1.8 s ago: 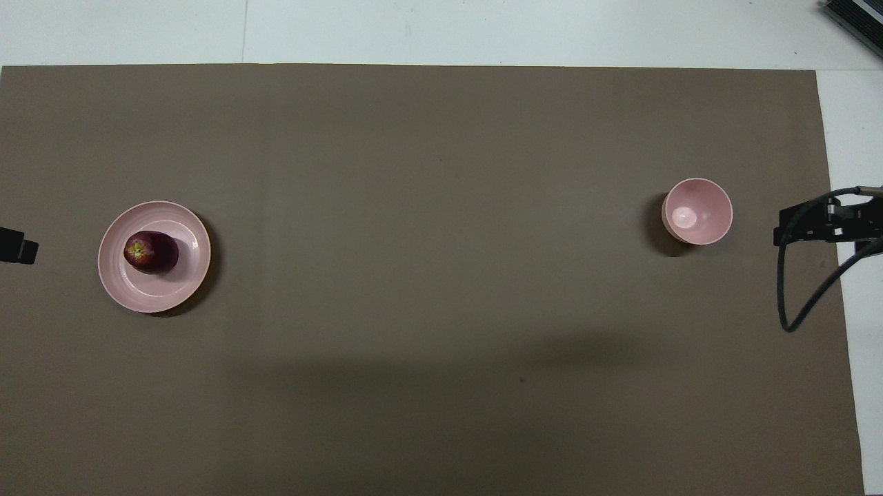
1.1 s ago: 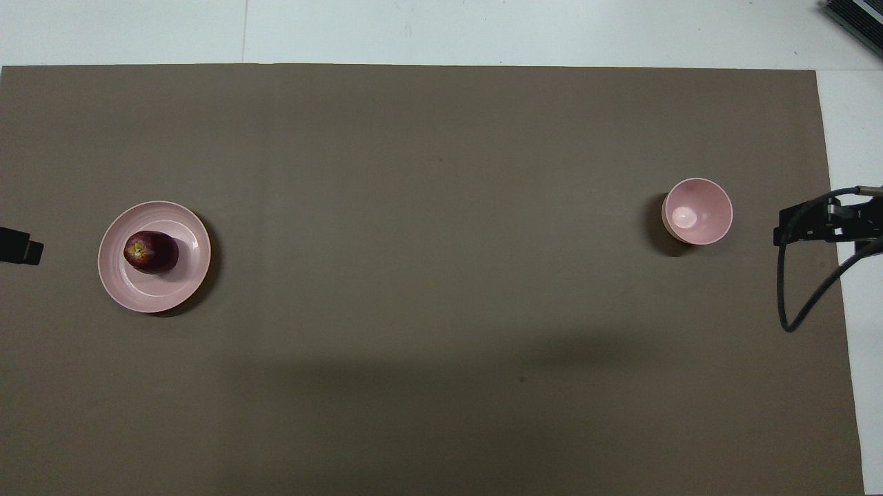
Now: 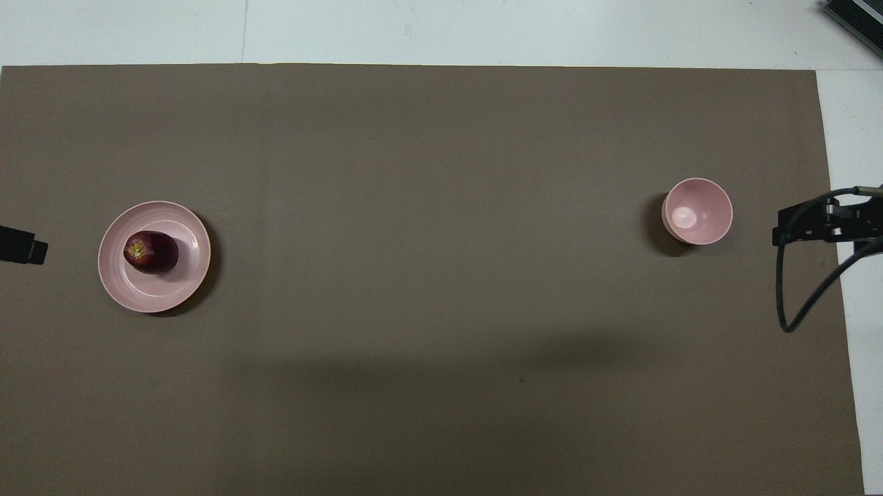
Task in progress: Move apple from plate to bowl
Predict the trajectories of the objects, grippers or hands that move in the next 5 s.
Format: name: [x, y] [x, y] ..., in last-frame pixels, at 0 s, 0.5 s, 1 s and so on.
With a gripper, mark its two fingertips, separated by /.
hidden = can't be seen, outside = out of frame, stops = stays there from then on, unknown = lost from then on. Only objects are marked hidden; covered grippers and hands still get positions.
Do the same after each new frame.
dark red apple: [152, 252] [152, 252] [152, 252] [152, 252] [152, 252] [152, 252] [152, 250] [169, 238] [247, 229] [350, 245] [411, 253]
robot's left gripper: [35, 252]/outside [76, 234]/outside [109, 234]/[44, 219] [139, 232]/[81, 219] [151, 238]/[98, 228] [172, 244]/[124, 239] [172, 250]/[133, 247] [176, 235]/[138, 232] [270, 220]/[237, 222] [372, 234]/[342, 241] [448, 247]/[415, 256]
robot's right gripper: [847, 249]/[772, 239] [842, 249]/[768, 239] [842, 249]/[767, 239] [846, 249]/[771, 239] [827, 261]/[757, 238] [774, 301]/[718, 256] [715, 322]/[666, 272] [671, 330]/[631, 271] [641, 311]/[608, 251] [582, 282]/[560, 221] [525, 243]/[518, 178]

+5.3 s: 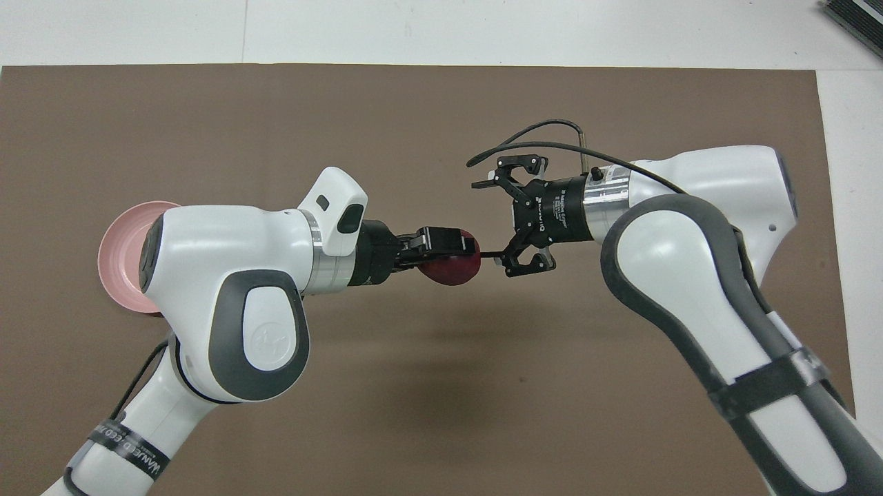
dark red apple: [450, 258] [447, 245] [450, 243] [453, 242] [455, 238] [486, 235] [549, 231] [635, 224] [705, 218] [755, 198] [731, 191]
robot's left gripper: [470, 243]/[436, 254] [466, 230]/[433, 243] [468, 225]/[435, 238] [473, 226]/[440, 240] [473, 224]/[440, 239] [478, 222]/[433, 236] [414, 236]/[364, 239] [304, 221]/[248, 216] [263, 208]/[206, 201] [190, 193]/[125, 182] [106, 207]/[27, 195]
robot's right gripper: [479, 251]/[474, 189] [474, 261]/[469, 199] [461, 269]/[457, 207] [449, 268]/[445, 216] [449, 266]/[445, 214] [468, 264]/[463, 211] [549, 257]/[538, 205] [641, 245]/[620, 198] [723, 232]/[688, 196] [769, 199]/[728, 175] [744, 189]/[704, 172]

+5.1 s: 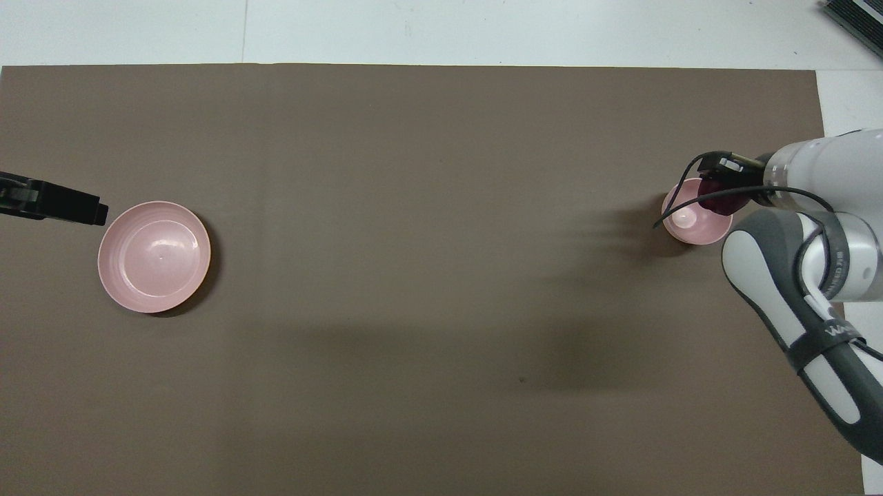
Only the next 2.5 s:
dark red apple: [726, 190] [700, 207] [696, 212] stops
robot's left gripper: [97, 214]/[16, 202] [66, 246]/outside [49, 249]/outside [34, 251]/outside stops
robot's right gripper: [739, 191]/[700, 173] [716, 208]/[679, 192] [721, 211]/[677, 191] [752, 197]/[699, 188] [789, 204]/[728, 196] [856, 243]/[782, 233]

